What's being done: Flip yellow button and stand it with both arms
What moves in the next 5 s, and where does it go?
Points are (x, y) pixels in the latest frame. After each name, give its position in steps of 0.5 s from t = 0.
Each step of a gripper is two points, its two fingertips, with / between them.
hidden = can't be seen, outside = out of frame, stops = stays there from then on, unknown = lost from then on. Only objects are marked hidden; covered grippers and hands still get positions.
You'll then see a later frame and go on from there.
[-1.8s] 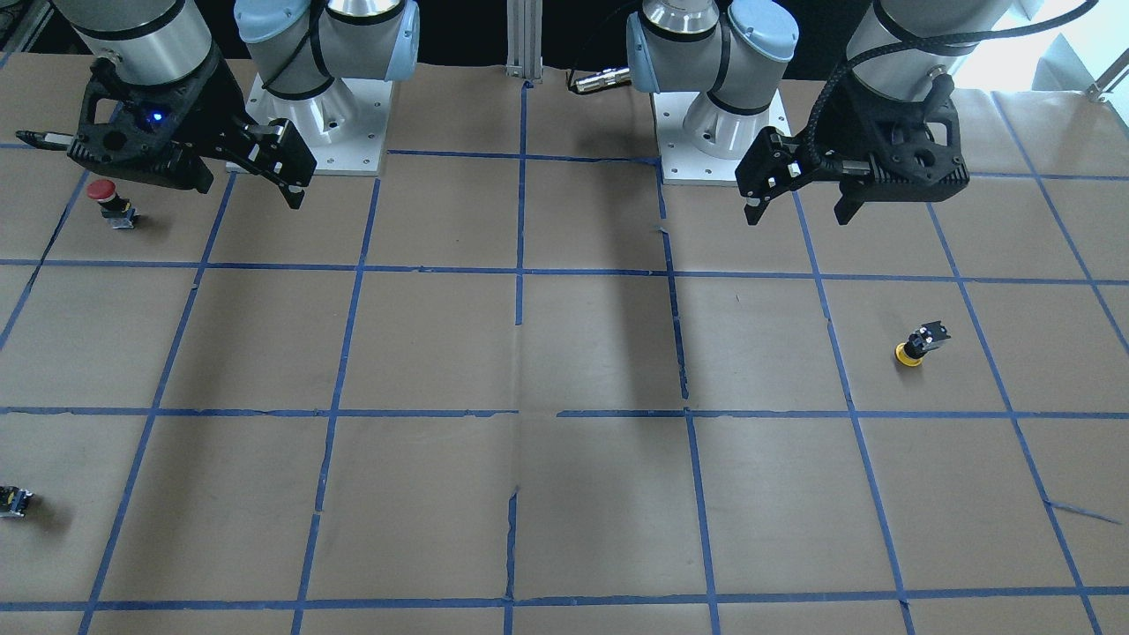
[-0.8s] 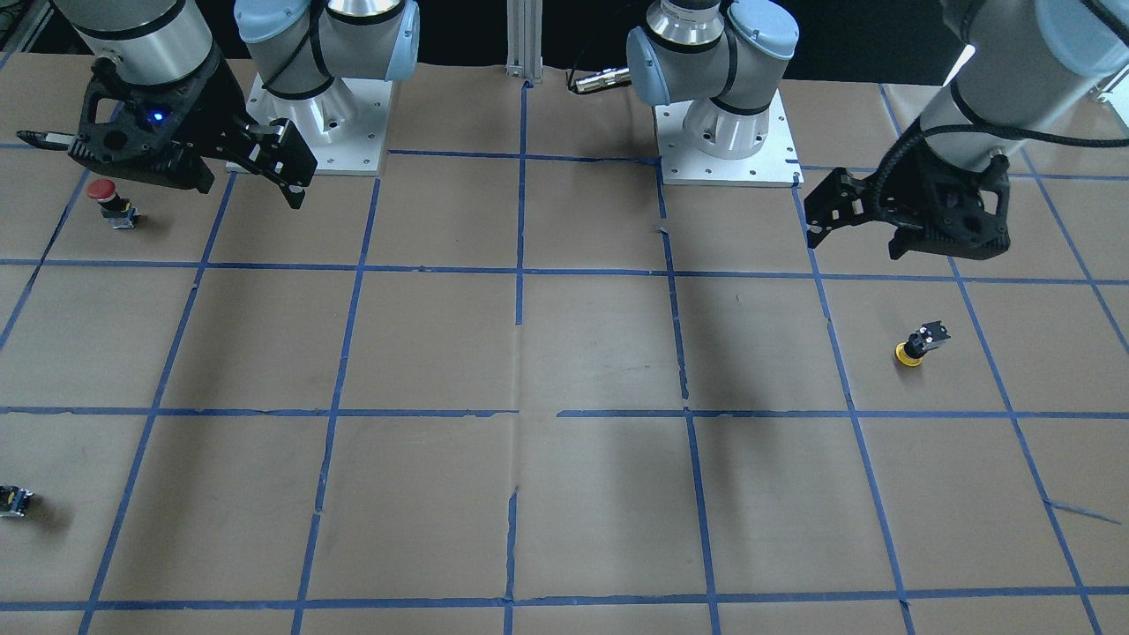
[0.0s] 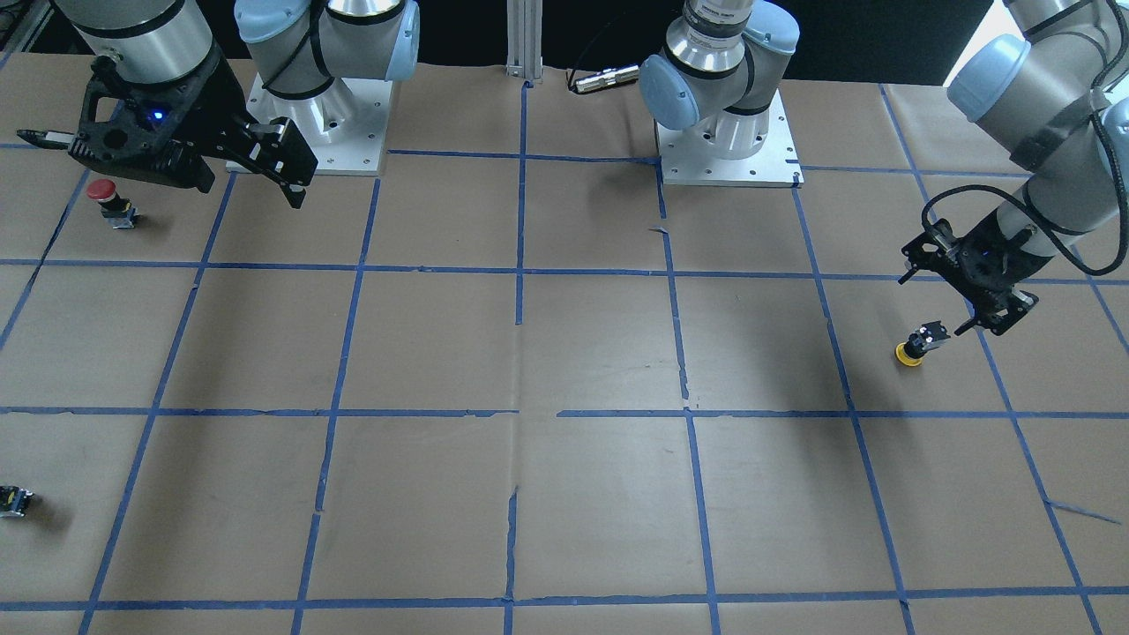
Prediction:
yellow push button: (921, 344) (921, 344) (921, 344) (921, 344) (916, 341) (897, 326) (851, 293) (753, 238) (642, 179) (556, 131) (531, 116)
robot's left gripper: (945, 328)/(892, 283) (941, 346)/(908, 293) (940, 355)/(915, 302) (935, 357)/(913, 307) (927, 349)/(916, 325) (913, 335)/(904, 316) (857, 291)/(845, 271) (755, 242)/(742, 221) (649, 174)/(639, 148) (583, 129)/(580, 99) (549, 107)/(549, 75)
robot's right gripper: (295, 202)/(212, 187) (295, 203)/(212, 188) (296, 203)/(213, 188) (296, 203)/(213, 188) (294, 205)/(211, 190) (293, 206)/(209, 191) (296, 210)/(212, 195) (317, 225)/(241, 208) (373, 244)/(331, 215) (414, 229)/(393, 192) (439, 196)/(429, 157)

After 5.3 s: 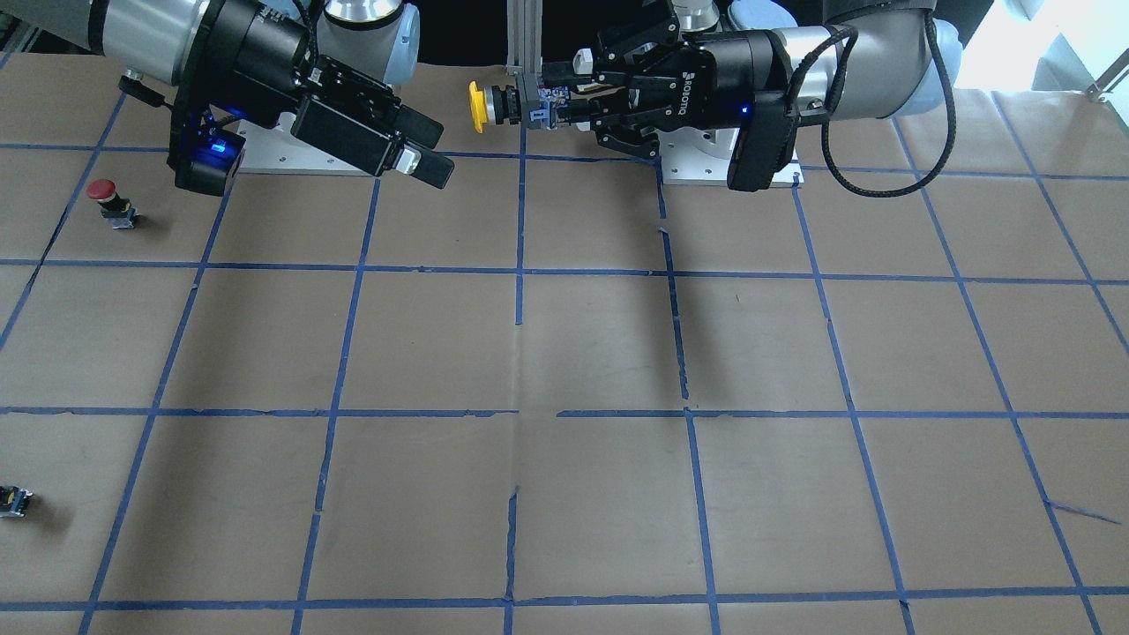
yellow push button: (515, 106) (515, 106) (515, 106) (514, 106) (510, 110) (457, 147) (405, 184) (352, 221) (252, 251) (151, 280) (109, 300)
robot's left gripper: (543, 103)/(543, 71) (542, 104)/(543, 72) (542, 104)/(542, 72) (542, 102)/(542, 69) (542, 102)/(542, 69) (546, 111)/(546, 58) (564, 130)/(559, 45) (600, 149)/(576, 79) (687, 239)/(634, 199) (765, 268)/(694, 248) (780, 262)/(701, 253)
robot's right gripper: (451, 168)/(443, 133) (470, 151)/(460, 117) (482, 129)/(475, 95) (490, 127)/(485, 103) (493, 126)/(489, 109) (490, 129)/(487, 112) (442, 167)/(440, 150) (329, 230)/(324, 217) (204, 262)/(184, 257) (107, 300)/(75, 300) (89, 320)/(54, 325)

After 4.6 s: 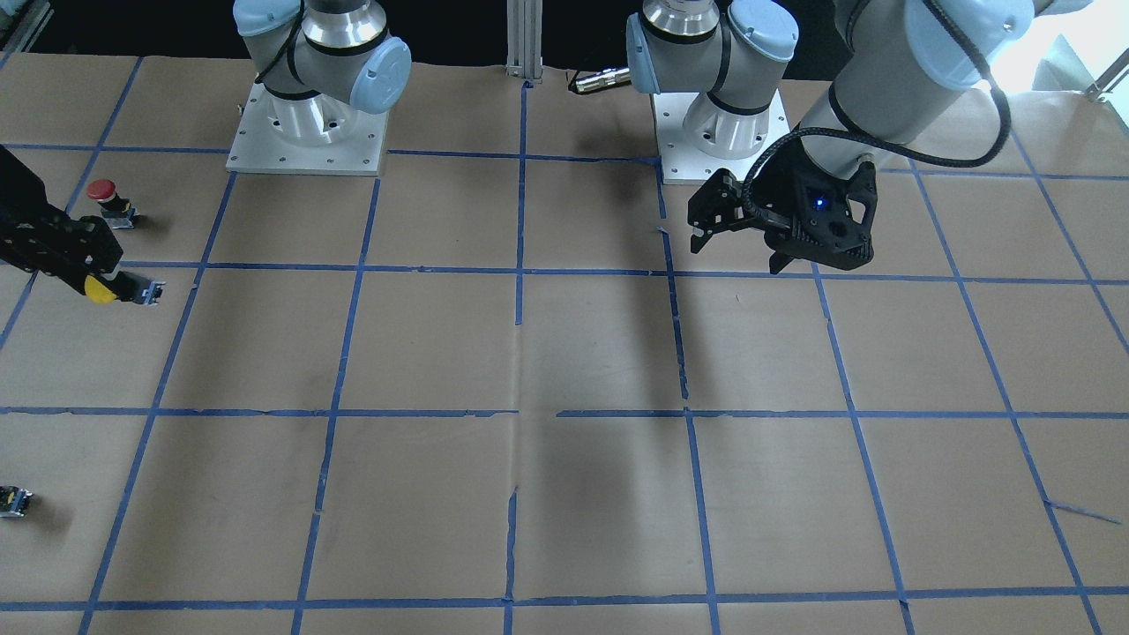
yellow push button: (124, 288) (103, 304) (83, 321) (66, 335) stops
robot's left gripper: (767, 267)/(693, 252) (787, 262)/(706, 254) (800, 263)/(718, 257) stops
robot's right gripper: (97, 308)/(63, 310) (87, 324)/(53, 330) (71, 324)/(39, 334) (70, 326)/(38, 337) (60, 323)/(28, 333) (63, 320)/(29, 331) (59, 301)/outside (56, 280)/outside (119, 237)/(45, 227) (238, 197)/(158, 187) (307, 182)/(223, 178)

